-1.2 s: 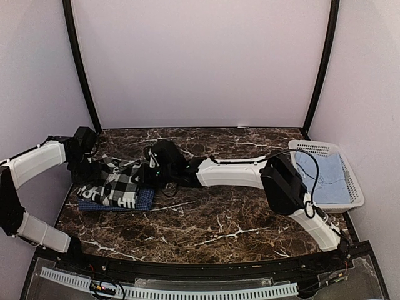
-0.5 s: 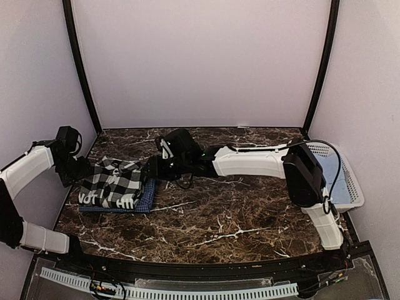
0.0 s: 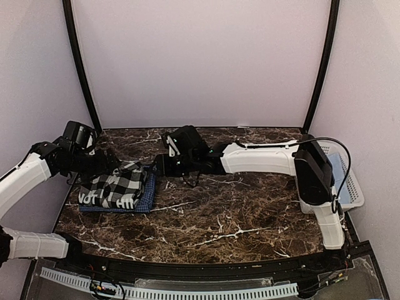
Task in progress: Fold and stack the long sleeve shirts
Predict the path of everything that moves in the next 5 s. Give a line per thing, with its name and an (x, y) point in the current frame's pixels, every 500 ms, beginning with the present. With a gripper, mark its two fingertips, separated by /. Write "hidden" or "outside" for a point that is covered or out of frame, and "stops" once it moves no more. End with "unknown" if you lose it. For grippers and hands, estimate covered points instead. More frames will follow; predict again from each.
black and white checkered shirt: (113, 184) (113, 184) (113, 184) (111, 184) (94, 189) (85, 191) stops
dark blue patterned shirt: (119, 189) (119, 189) (118, 189) (117, 189) (101, 193) (93, 196) stops
robot's left gripper: (99, 174)/(120, 163) (146, 180)/(169, 173) (165, 182)/(187, 177) (155, 182)/(177, 176) (134, 189)/(155, 180) (127, 192)/(148, 184) (141, 166)/(163, 161) (147, 145)/(168, 142) (147, 133)/(167, 132) (147, 130)/(167, 131) (148, 130)/(168, 131)
robot's right gripper: (151, 169)/(162, 170) (195, 154)/(213, 157) (224, 143)/(248, 147) (240, 141)/(264, 146) (236, 143)/(260, 147) (233, 145)/(256, 149) (233, 147)/(257, 151) (239, 140)/(263, 145) (245, 138)/(269, 144) (250, 135)/(274, 141) (249, 135)/(274, 141)

